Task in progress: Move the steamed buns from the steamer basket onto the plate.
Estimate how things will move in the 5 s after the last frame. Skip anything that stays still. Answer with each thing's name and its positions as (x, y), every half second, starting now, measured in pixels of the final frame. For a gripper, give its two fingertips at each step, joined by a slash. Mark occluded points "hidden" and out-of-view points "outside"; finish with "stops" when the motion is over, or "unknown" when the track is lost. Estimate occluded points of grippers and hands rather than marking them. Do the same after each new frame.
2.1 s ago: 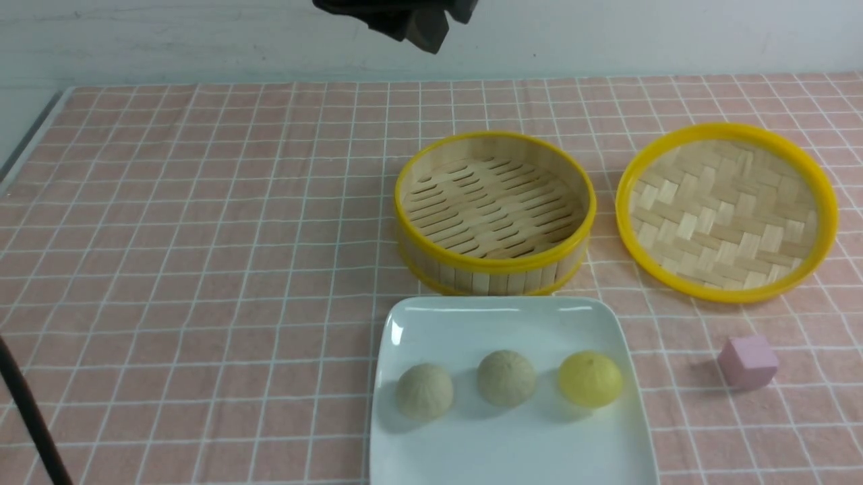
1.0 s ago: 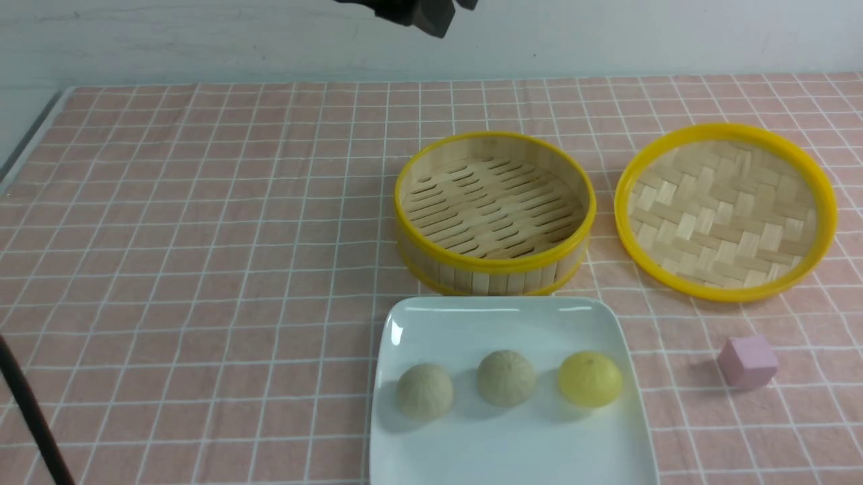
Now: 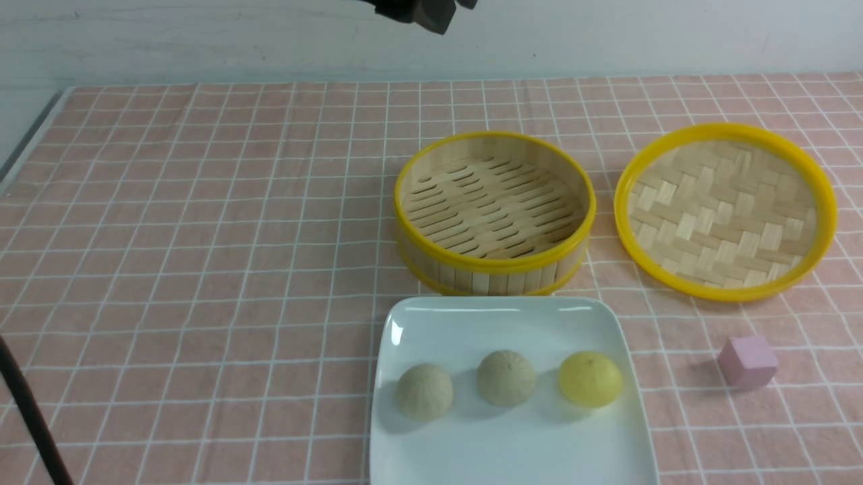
robot's left gripper: (422, 11)/(450, 22) (422, 9)/(451, 20) (428, 3)/(457, 13) (401, 4)/(430, 17) (297, 37)/(325, 47) (49, 284)/(84, 284) (1, 439)/(37, 430) outside/(27, 456) outside stops

